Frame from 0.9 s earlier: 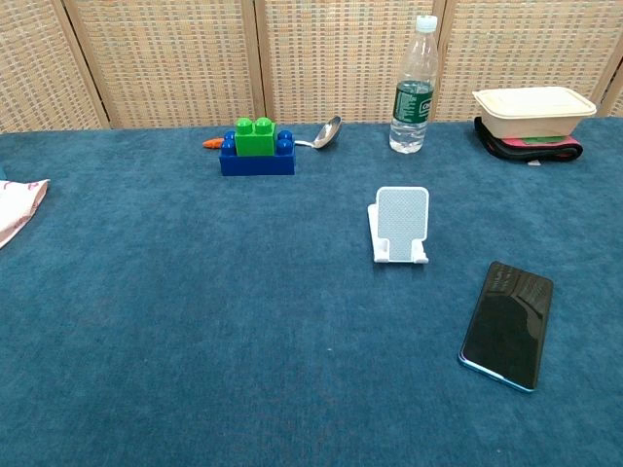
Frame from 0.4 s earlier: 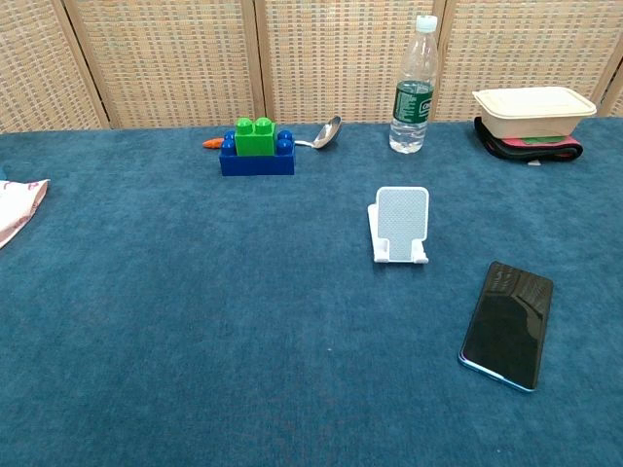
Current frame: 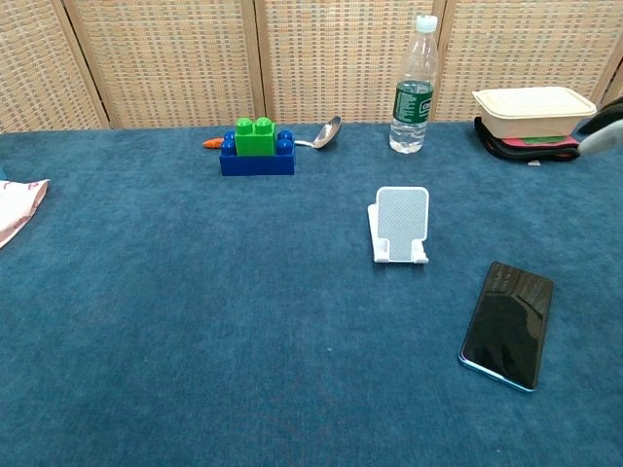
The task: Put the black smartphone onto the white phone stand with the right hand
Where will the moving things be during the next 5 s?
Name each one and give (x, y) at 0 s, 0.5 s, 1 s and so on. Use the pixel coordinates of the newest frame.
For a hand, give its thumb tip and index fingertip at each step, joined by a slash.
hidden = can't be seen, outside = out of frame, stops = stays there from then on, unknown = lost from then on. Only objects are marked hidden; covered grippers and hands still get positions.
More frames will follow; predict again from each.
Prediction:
black smartphone: (507, 325) (507, 325) (507, 325) (507, 325) (507, 325) (521, 334) (533, 324) (513, 244) (462, 171) (427, 159) (412, 179)
right robot hand: (621, 209)/(581, 150) (621, 309)/(502, 275) (589, 336)/(475, 295) (580, 338)/(470, 299) (577, 339)/(469, 300) (578, 345)/(482, 306) (587, 333)/(492, 293) (563, 246)/(471, 216) (502, 169)/(424, 152) (460, 166)/(385, 157) (442, 190)/(370, 185)

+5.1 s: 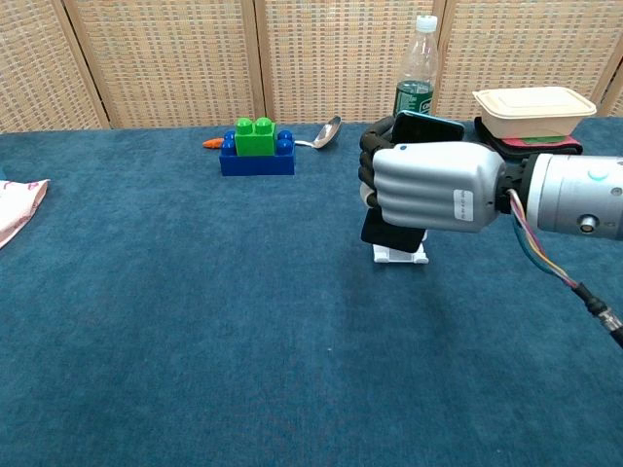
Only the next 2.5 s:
black smartphone: (410, 183) (422, 183) (420, 192) (419, 195) stops
right robot hand: (439, 195)/(367, 191) (449, 193)/(378, 190) (450, 199)/(376, 200) (452, 200)/(373, 205) (454, 199)/(372, 205) (461, 183)/(370, 181)

